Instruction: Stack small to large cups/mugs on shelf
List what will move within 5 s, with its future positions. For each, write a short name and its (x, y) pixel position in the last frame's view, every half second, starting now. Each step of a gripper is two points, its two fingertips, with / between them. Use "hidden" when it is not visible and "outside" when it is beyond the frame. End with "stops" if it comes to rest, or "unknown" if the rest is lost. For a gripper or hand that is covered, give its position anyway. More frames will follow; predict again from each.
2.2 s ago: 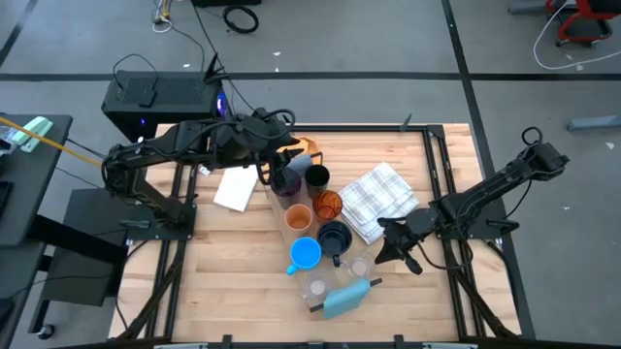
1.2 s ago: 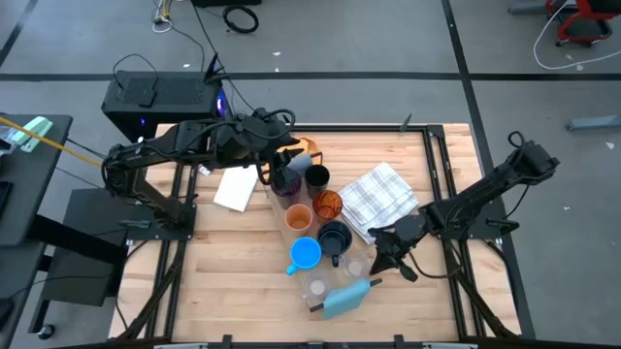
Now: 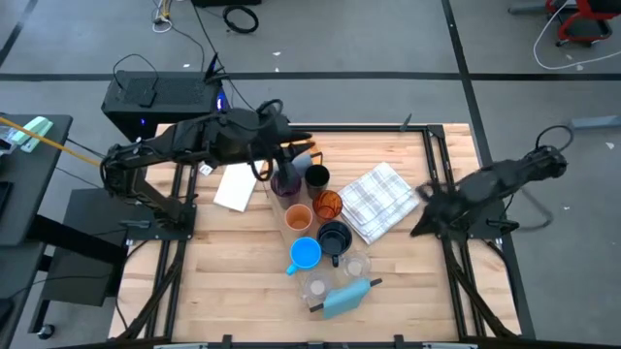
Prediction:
robot's left gripper: (311, 137)/(314, 145) (317, 130)/(319, 135) (318, 126)/(320, 131) (319, 126)/(320, 131) (318, 127)/(320, 131) (318, 127)/(320, 132) (318, 127)/(320, 131) (318, 127)/(320, 131) (328, 139)/(329, 142) (383, 171)/(383, 174) (349, 157)/(348, 160)
robot's right gripper: (408, 240)/(408, 239) (432, 213)/(432, 213) (423, 223)/(423, 223) (411, 232)/(411, 232) (398, 226)/(398, 226) (395, 216)/(395, 216) (387, 203)/(387, 203) stops

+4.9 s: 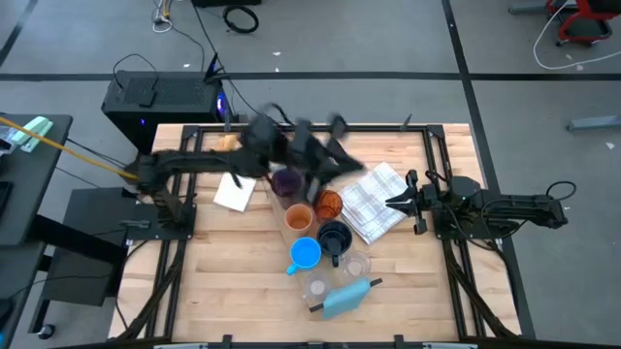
robot's left gripper: (367, 172)/(366, 174) (285, 156)/(285, 158) (241, 173)/(241, 174) (230, 187)/(230, 188) (233, 197)/(233, 198) (241, 198)/(241, 199) (246, 198)/(246, 199) (246, 200)/(246, 200) (245, 194)/(245, 194) stops

